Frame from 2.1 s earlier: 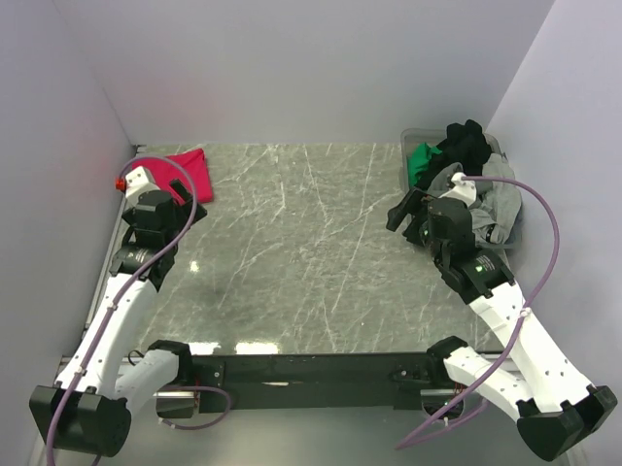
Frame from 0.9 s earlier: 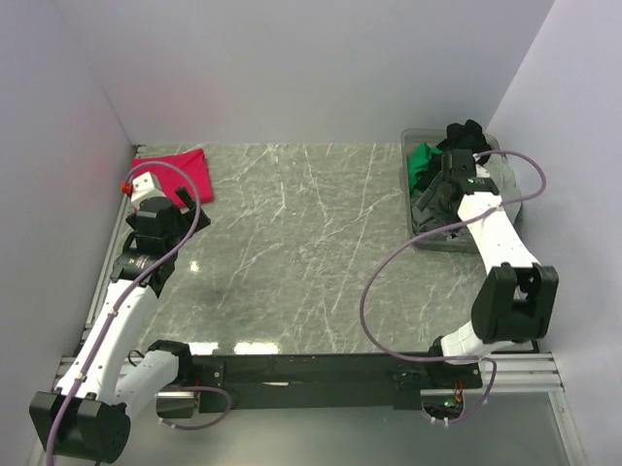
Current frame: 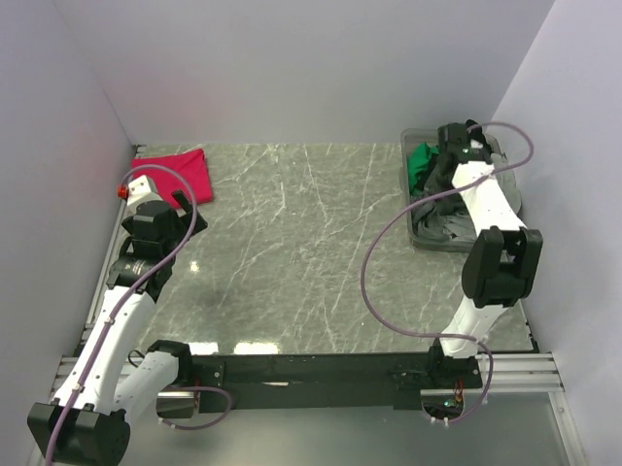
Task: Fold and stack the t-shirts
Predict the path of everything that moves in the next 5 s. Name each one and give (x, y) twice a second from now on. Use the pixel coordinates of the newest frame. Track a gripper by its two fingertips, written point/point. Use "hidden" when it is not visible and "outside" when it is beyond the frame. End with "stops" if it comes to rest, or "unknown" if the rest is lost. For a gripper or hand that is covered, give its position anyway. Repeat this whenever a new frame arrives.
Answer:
dark gray t-shirt: (442, 200) (464, 160) (445, 172) (306, 189) (299, 226) (297, 234) (297, 227) (305, 225) (320, 229) stops
robot's left gripper: (165, 229)/(196, 212) (166, 230)/(197, 212) (165, 228)/(195, 209) (161, 228)/(192, 209) (181, 234)/(211, 218) (195, 233)/(223, 220) (195, 236)/(224, 222) (193, 233)/(222, 219) (212, 228)/(240, 218) (232, 220)/(256, 212) (241, 220)/(261, 213)
robot's right gripper: (436, 198)/(436, 198) (510, 111)/(510, 111) (440, 70)/(440, 70) (339, 182)/(360, 184) (328, 229)/(346, 227) (273, 283)/(288, 274) (283, 274)/(283, 274) (347, 202)/(351, 203) (351, 247)/(366, 250) (343, 254)/(359, 255) (347, 250)/(363, 252)

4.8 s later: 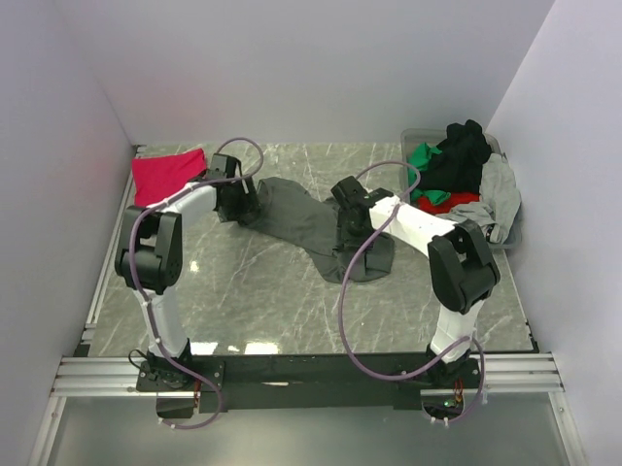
dark gray t-shirt: (320, 229) (322, 230) (323, 229) (300, 219) (273, 214) (280, 235) (286, 246) stops
robot's left gripper: (239, 219)/(261, 211) (255, 220)/(258, 219) (255, 201)/(255, 201) (242, 184)/(242, 184) (207, 156)/(207, 156) (237, 200)/(255, 190) (228, 229)/(237, 225) (224, 240)/(231, 237) (223, 241)/(229, 238) (227, 244)/(229, 244) (220, 204)/(220, 204)
robot's right gripper: (344, 249)/(360, 250) (354, 253)/(355, 253) (358, 239)/(358, 239) (377, 222)/(377, 222) (415, 187)/(415, 187) (371, 220)/(380, 222) (364, 230)/(375, 232) (364, 233)/(375, 235) (364, 234)/(375, 236) (363, 238)/(373, 239) (355, 236)/(366, 237)

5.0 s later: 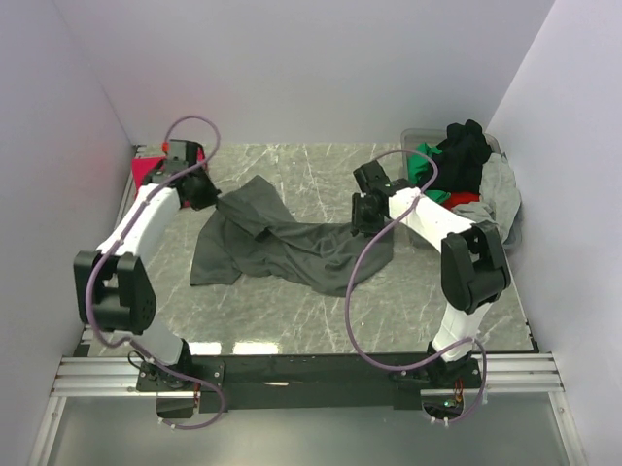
dark gray t-shirt: (285, 244) (280, 244) (282, 244) (282, 244) (282, 244) (282, 244) (282, 244) (277, 195) (275, 152) (262, 202) (275, 157)
robot's left gripper: (218, 201)/(218, 201) (201, 198)/(201, 198) (204, 204)/(204, 204) (207, 205)/(207, 205) (208, 206)/(208, 206) (209, 206)/(209, 206) (207, 198)/(207, 198) (179, 118)/(179, 118) (103, 72)/(103, 72) (154, 72)/(154, 72) (157, 70)/(157, 70)
robot's right gripper: (354, 235)/(364, 235) (348, 242)/(359, 242) (358, 220)/(369, 221) (363, 220)/(374, 221) (366, 212)/(375, 213) (366, 214)/(372, 215) (369, 214)/(369, 214) (392, 129)/(392, 129) (445, 106)/(445, 106) (404, 107)/(404, 107) (401, 110)/(401, 110)

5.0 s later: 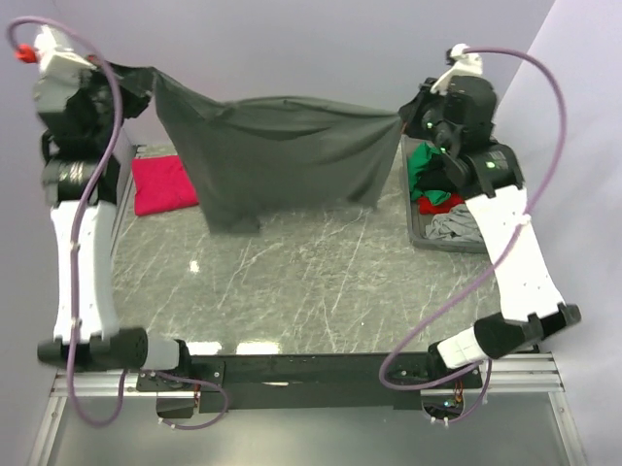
dark gray t-shirt: (276, 153) (253, 156) (260, 228) (282, 276) (282, 279) (282, 278) (284, 275) (286, 266) (286, 254) (288, 246) (289, 244)
robot's left gripper: (153, 68)/(153, 68) (59, 95)/(59, 95) (142, 79)/(142, 79) (212, 168)/(228, 152) (209, 220)/(228, 203) (214, 248)/(233, 233) (221, 248)/(239, 233) (230, 229)/(248, 216) (243, 207)/(261, 195) (250, 197)/(267, 186) (222, 195)/(243, 183)
robot's right gripper: (403, 108)/(403, 108) (456, 120)/(456, 120) (422, 118)/(422, 118) (371, 167)/(387, 171) (332, 199)/(350, 199) (329, 240)/(345, 242) (337, 251)/(352, 254) (352, 240)/(366, 244) (361, 228)/(375, 233) (365, 224)/(378, 228) (341, 225)/(356, 227)

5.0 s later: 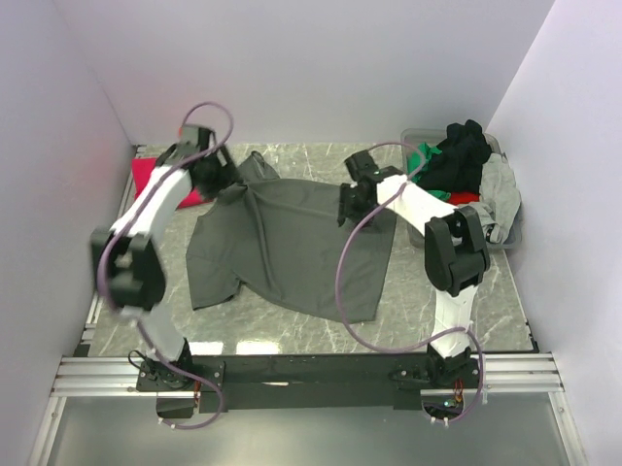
robot's left gripper: (222, 195)/(243, 183) (182, 285)/(191, 273) (191, 303)/(196, 294) (189, 308)/(194, 298) (192, 308)/(193, 306) (192, 295)/(192, 295) (186, 279)/(186, 279) (185, 272)/(185, 272) stops
robot's right gripper: (341, 225)/(356, 227) (340, 244)/(354, 246) (340, 244)/(354, 246) (342, 248)/(357, 249) (344, 249)/(358, 250) (354, 277)/(369, 278) (363, 308)/(379, 310) (362, 316)/(364, 317) (369, 315)/(382, 318) (369, 326)/(381, 328) (366, 331)/(374, 332)

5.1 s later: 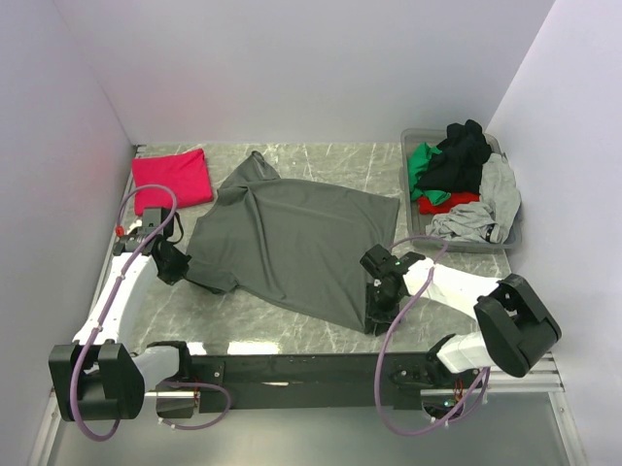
robot's left gripper: (183, 275)/(183, 275) (175, 274)/(175, 274) (164, 286)/(164, 286) (180, 287)/(180, 287) (192, 250)/(192, 250) (213, 217)/(213, 217) (223, 204)/(223, 204) (221, 200)/(221, 200) stops
robot's right gripper: (366, 332)/(374, 333) (368, 335)/(368, 335) (374, 340)/(374, 340) (378, 339)/(378, 339) (374, 322)/(374, 322) (375, 301)/(375, 301) (379, 290)/(379, 290) (382, 287)/(382, 287) (381, 282)/(381, 282) stops

